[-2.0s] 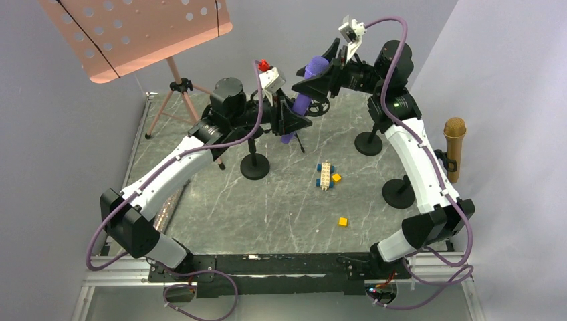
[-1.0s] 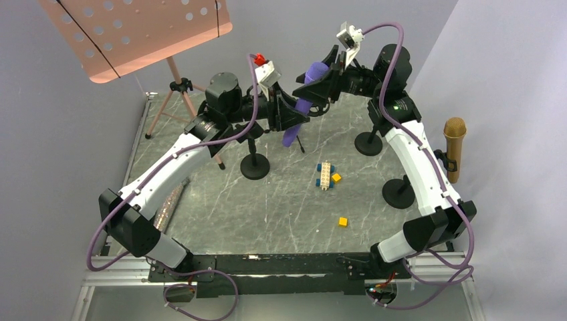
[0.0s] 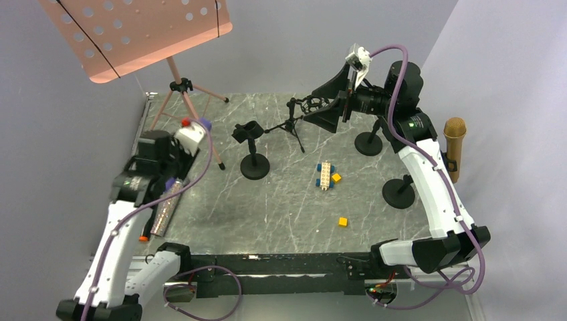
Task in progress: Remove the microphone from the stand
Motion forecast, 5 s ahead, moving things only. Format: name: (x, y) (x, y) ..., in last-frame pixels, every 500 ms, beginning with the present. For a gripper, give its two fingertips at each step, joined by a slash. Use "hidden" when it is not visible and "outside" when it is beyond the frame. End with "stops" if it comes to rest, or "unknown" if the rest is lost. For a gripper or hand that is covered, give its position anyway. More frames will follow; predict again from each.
purple microphone: (187, 154) (187, 199) (190, 207) stops
black round-base stand with shock mount: (378, 127) (378, 127) (378, 127) (378, 127) (380, 129) (382, 131) (382, 131) (381, 130) (368, 116) (335, 148) (298, 165)
robot's left gripper: (180, 157)/(189, 162) (181, 197)/(189, 202) (184, 206)/(192, 211) (181, 202)/(192, 209) (179, 170)/(193, 177) (184, 170)/(197, 176) (186, 167)/(198, 173) (186, 164)/(198, 171) (188, 151)/(201, 158) (200, 122)/(212, 134) (218, 132)/(227, 146)
robot's right gripper: (304, 116)/(311, 93) (303, 117)/(311, 94) (304, 118)/(313, 95) (323, 86)/(345, 69) (362, 112)/(382, 102) (370, 115)/(391, 105) (383, 110)/(401, 103) (389, 117)/(391, 116) (381, 109)/(383, 108) (362, 132)/(364, 131) (322, 153)/(323, 151)

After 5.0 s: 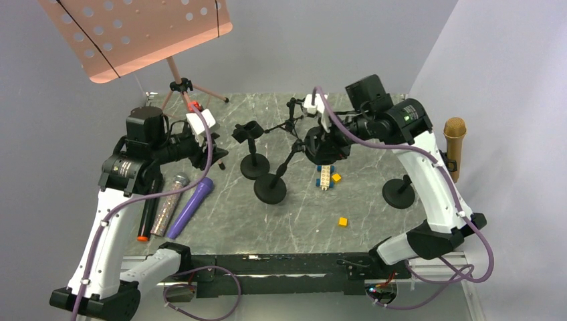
black round-base stand with shock mount: (297, 166) (295, 186) (296, 188) (298, 187) (296, 187) (295, 189) (289, 190) (287, 191) stops
robot's left gripper: (219, 137)/(228, 151) (237, 173)/(240, 189) (277, 180)/(278, 196) (287, 187)/(288, 194) (286, 191)/(287, 192) (284, 192)/(284, 195) (279, 192)/(280, 195) (274, 184)/(276, 198) (281, 194)/(281, 194) (274, 180)/(274, 181) (267, 172)/(271, 187)
robot's right gripper: (316, 156)/(316, 154) (311, 177)/(311, 175) (312, 181)/(312, 179) (312, 181)/(312, 177) (297, 175)/(297, 143) (286, 188)/(281, 164) (289, 187)/(286, 176) (292, 189)/(289, 178) (296, 186)/(294, 175) (298, 174)/(302, 168) (298, 179)/(300, 171)

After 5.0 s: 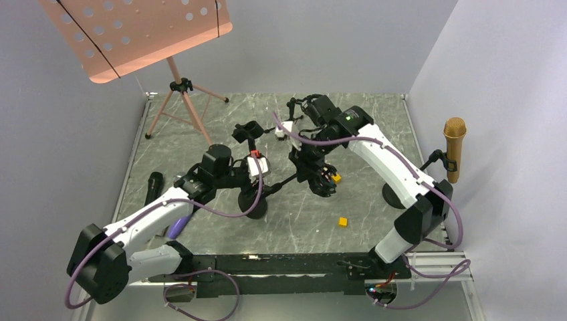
robot's left gripper: (268, 173)/(272, 188) (280, 190)/(280, 191) (273, 183)/(275, 187) (262, 176)/(267, 192) (266, 187)/(268, 199) (267, 183)/(269, 188) (269, 180)/(276, 196) (263, 185)/(265, 200) (273, 197)/(273, 199) (274, 181)/(275, 184) (266, 177)/(273, 195)
robot's right gripper: (298, 181)/(299, 172) (294, 183)/(294, 172) (291, 172)/(295, 169) (289, 178)/(291, 171) (290, 187)/(288, 176) (286, 172)/(290, 164) (292, 169)/(297, 165) (287, 184)/(287, 174) (288, 183)/(287, 172) (292, 166)/(297, 162) (292, 171)/(297, 165)

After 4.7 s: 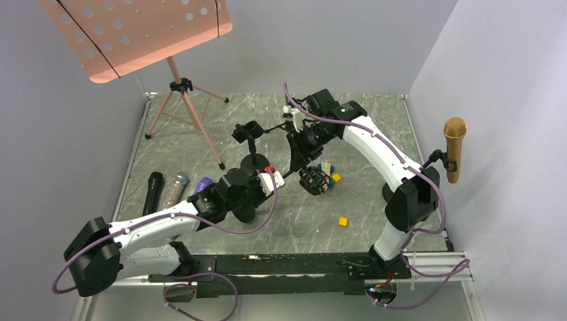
black round-base stand with shock mount: (278, 190) (279, 196) (280, 197) (280, 190) (279, 188) (278, 191) (281, 190) (293, 185) (305, 179) (314, 176) (315, 184)
robot's left gripper: (272, 183)/(275, 189) (265, 178)/(270, 193) (278, 199)/(278, 200) (277, 180)/(279, 184) (262, 169)/(272, 187) (273, 191)/(273, 202) (274, 181)/(277, 185) (273, 169)/(285, 186) (255, 165)/(267, 178) (245, 159)/(256, 170) (243, 159)/(254, 169)
robot's right gripper: (291, 170)/(297, 166) (289, 174)/(291, 166) (290, 181)/(290, 170) (293, 166)/(299, 162) (290, 169)/(293, 163) (286, 180)/(286, 169) (284, 164)/(288, 157) (287, 161)/(291, 153) (295, 159)/(297, 148) (307, 161)/(308, 150) (304, 182)/(305, 172)

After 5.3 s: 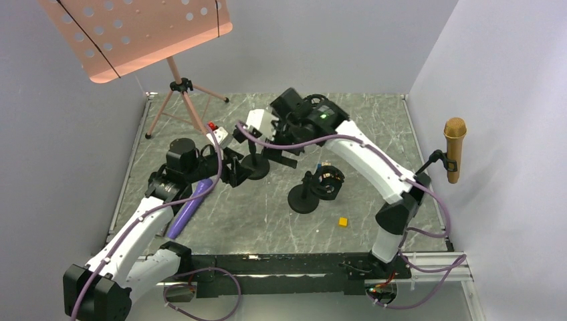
black round-base stand with shock mount: (315, 189) (315, 189) (315, 188) (312, 180) (295, 148) stops
black round-base stand with clip: (415, 181) (415, 181) (415, 181) (415, 181) (415, 181) (415, 181) (415, 181) (415, 181) (406, 179) (371, 174) (329, 175)
gold microphone: (455, 148) (455, 148) (455, 148) (455, 148) hidden (455, 148) (455, 148) (453, 146) (443, 142) (414, 132) (372, 125)
robot's left gripper: (243, 157)/(255, 170) (283, 161)/(285, 182) (308, 173)/(307, 191) (307, 170)/(307, 179) (288, 135)/(291, 144) (286, 122)/(294, 140) (289, 110)/(298, 129) (292, 112)/(301, 131) (290, 116)/(299, 135) (290, 117)/(297, 138) (283, 131)/(289, 153)
robot's right gripper: (283, 163)/(290, 137) (332, 140)/(352, 120) (348, 143)/(371, 125) (382, 133)/(418, 114) (416, 128)/(460, 118) (436, 149)/(479, 145) (443, 157)/(476, 153) (443, 148)/(471, 146) (445, 141)/(455, 141) (404, 130)/(416, 127) (341, 133)/(349, 125)

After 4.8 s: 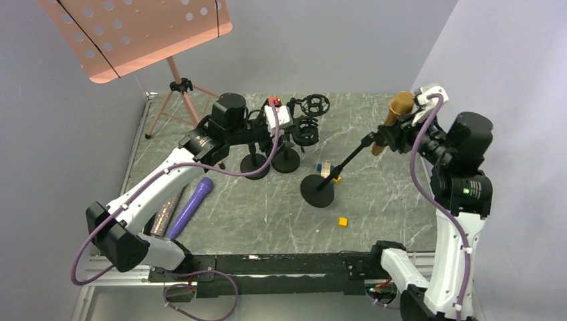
black round-base stand with clip: (338, 170) (310, 184) (305, 179) (305, 181) stops
gold microphone: (392, 121) (329, 132) (321, 130) (322, 132) (352, 93) (347, 91) (322, 103) (299, 94) (260, 129) (213, 183) (211, 207)
robot's left gripper: (287, 123)/(294, 144) (279, 146)/(284, 169) (301, 145)/(309, 165) (313, 150)/(315, 154) (315, 155)/(316, 159) (309, 144)/(316, 163) (311, 115)/(319, 135) (302, 116)/(305, 125) (243, 102)/(249, 109) (197, 188)/(203, 194) (199, 218)/(203, 224)
robot's right gripper: (380, 124)/(390, 119) (322, 137)/(330, 130) (314, 135)/(322, 127) (312, 138)/(320, 130) (339, 100)/(350, 95) (336, 97)/(346, 89) (308, 116)/(312, 106) (294, 114)/(298, 97) (302, 114)/(316, 87) (314, 102)/(336, 81) (317, 100)/(339, 77)

